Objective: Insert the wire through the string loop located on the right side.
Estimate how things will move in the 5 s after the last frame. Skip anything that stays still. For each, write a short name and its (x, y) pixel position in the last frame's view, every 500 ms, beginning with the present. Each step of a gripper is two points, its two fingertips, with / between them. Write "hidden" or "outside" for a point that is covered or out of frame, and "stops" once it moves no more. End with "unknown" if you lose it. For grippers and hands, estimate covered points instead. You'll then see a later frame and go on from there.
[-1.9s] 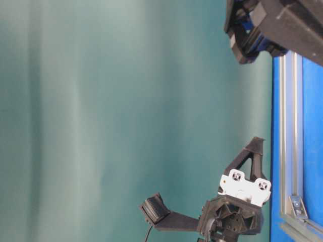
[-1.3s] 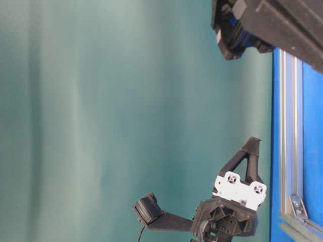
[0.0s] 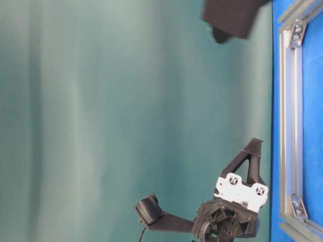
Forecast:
left gripper: (258, 140)/(257, 139) (260, 141)/(258, 140) (262, 142)/(260, 141) (263, 143)/(261, 142) stops

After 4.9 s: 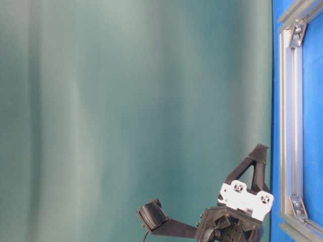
left gripper: (263, 145)/(262, 145) (263, 145)/(262, 145) (263, 145)/(262, 145) (263, 145)/(262, 145) (263, 145)/(262, 145) (263, 145)/(262, 145) (263, 145)/(262, 145) (263, 145)/(262, 145) (264, 145)/(262, 144) (265, 143)/(264, 143) (288, 141)/(286, 140)

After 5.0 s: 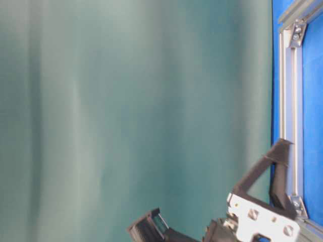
left gripper: (288, 141)/(285, 140) (320, 151)/(316, 150) (314, 86)/(310, 85) (309, 22)/(305, 22) (308, 1)/(305, 1) (310, 0)/(303, 0) outside outside outside outside outside

